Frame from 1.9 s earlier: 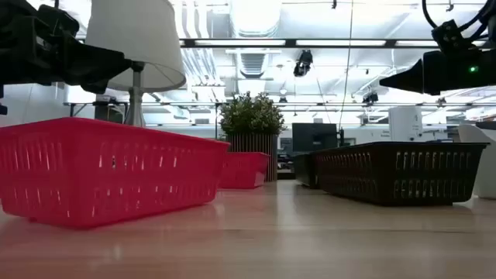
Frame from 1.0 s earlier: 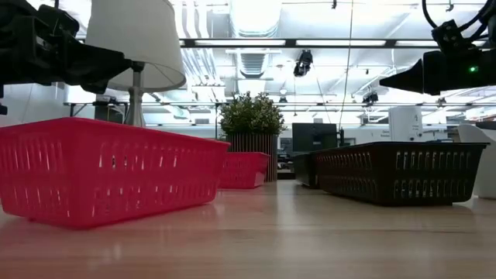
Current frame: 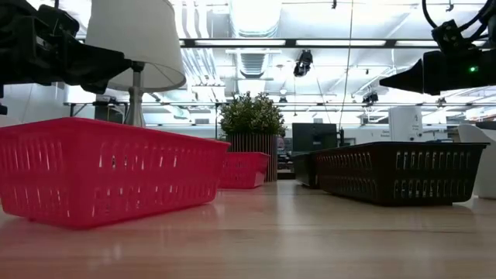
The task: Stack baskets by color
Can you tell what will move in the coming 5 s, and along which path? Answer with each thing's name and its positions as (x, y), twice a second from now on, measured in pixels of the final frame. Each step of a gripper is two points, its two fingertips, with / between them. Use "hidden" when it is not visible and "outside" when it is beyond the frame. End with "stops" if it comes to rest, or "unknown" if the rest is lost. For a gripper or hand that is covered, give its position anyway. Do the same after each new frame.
robot's left gripper: (131, 72)/(124, 67) (131, 72)/(124, 67) (131, 72)/(124, 67) (129, 41)/(122, 33) (128, 37)/(121, 29) (138, 59)/(133, 49) (162, 59)/(160, 49) (181, 57)/(180, 48) (200, 60)/(200, 52) (228, 51)/(229, 43) (218, 16)/(215, 4)
robot's right gripper: (381, 89)/(381, 89) (381, 89)/(381, 89) (381, 89)/(381, 89) (380, 89)/(381, 89) (380, 89)/(381, 89) (380, 86)/(380, 87) (378, 59)/(378, 59) (370, 51)/(370, 51) (359, 48)/(359, 48) (350, 47)/(350, 48) (319, 49)/(319, 50)

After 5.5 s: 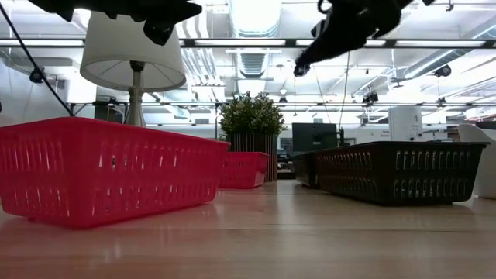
small black slotted basket: (329, 170) (329, 170) (329, 170) (329, 170) (329, 170) (333, 162) (342, 142) (352, 122) (372, 114) (393, 122) (394, 131)
robot's right gripper: (304, 69)/(303, 69) (319, 98)/(316, 99) (336, 132)/(329, 130) (337, 147)/(332, 146) (331, 153)/(328, 152) (324, 153)/(323, 152) (322, 146)/(322, 146) (338, 109)/(338, 109) (377, 89)/(377, 89) (396, 104)/(396, 104) (396, 112)/(396, 112)

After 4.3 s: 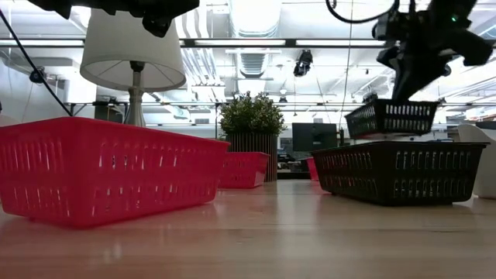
small black slotted basket: (392, 119) (393, 126) (394, 141) hidden hidden hidden hidden hidden hidden hidden hidden
robot's left gripper: (196, 2)/outside (196, 1)/outside (196, 1)/outside (196, 0)/outside (200, 8)/outside (210, 37)/(206, 29) (222, 87)/(219, 82) (226, 88)/(225, 81) (200, 108)/(199, 102) (197, 136)/(193, 136) (202, 137)/(199, 138)
robot's right gripper: (395, 101)/(395, 101) (396, 106)/(396, 106) (399, 123)/(399, 123) (401, 127)/(395, 125) (356, 84)/(355, 85) (314, 59)/(314, 59) (286, 41)/(286, 41) (310, 49)/(310, 49) (335, 38)/(335, 38) (337, 33)/(337, 33) (338, 30)/(338, 30)

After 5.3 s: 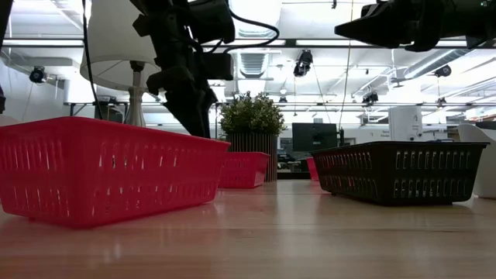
red slotted basket: (231, 170) (231, 170) (231, 170) (231, 170) (226, 126) (187, 71) (147, 16) (125, 48) (111, 79) (108, 108) (106, 136)
robot's left gripper: (205, 138)/(201, 139) (218, 135)/(213, 136) (226, 150)/(220, 154) (226, 156)/(224, 157) (236, 101)/(236, 101) (240, 1)/(240, 1) outside (176, 39)/(176, 39) (179, 47)/(179, 47) (167, 65)/(177, 60) (201, 29)/(209, 21)
robot's right gripper: (338, 30)/(338, 30) (338, 30)/(338, 30) (338, 29)/(338, 29) (338, 29)/(338, 29) (341, 31)/(341, 31) (348, 21)/(348, 21) stops

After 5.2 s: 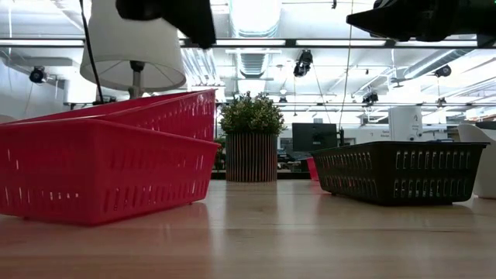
red slotted basket: (105, 147) (97, 154) stops
robot's left gripper: (208, 51)/(210, 49) (195, 97)/(195, 96) (247, 32)/(247, 31) (237, 50)/(237, 49) (194, 45)/(194, 45) (161, 40)/(161, 40) (157, 48)/(157, 48) (163, 18)/(163, 18) (169, 22)/(168, 22) (175, 36)/(175, 36) (179, 48)/(179, 47)
robot's right gripper: (349, 19)/(349, 19) (349, 20)/(349, 20) (349, 20)/(349, 20) (347, 34)/(347, 34) (319, 39)/(319, 39) (299, 60)/(299, 60) (309, 99)/(309, 99) (331, 116)/(331, 116) stops

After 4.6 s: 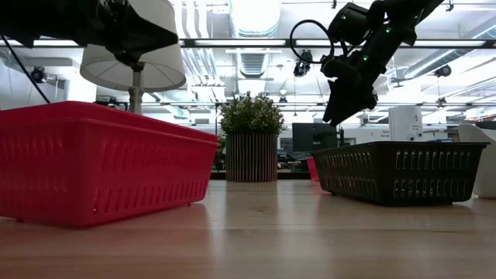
robot's left gripper: (175, 39)/(175, 39) (180, 49)/(179, 48) (166, 90)/(166, 90) (163, 95)/(163, 95) (168, 115)/(166, 117) (174, 141)/(169, 147) (169, 156)/(165, 160) (169, 151)/(169, 152) (170, 102)/(170, 102) (136, 47)/(136, 47) (33, 36)/(33, 36)
robot's right gripper: (329, 114)/(334, 118) (327, 114)/(332, 117) (317, 99)/(317, 103) (298, 69)/(295, 73) (298, 75)/(295, 79) (300, 78)/(297, 82) stops

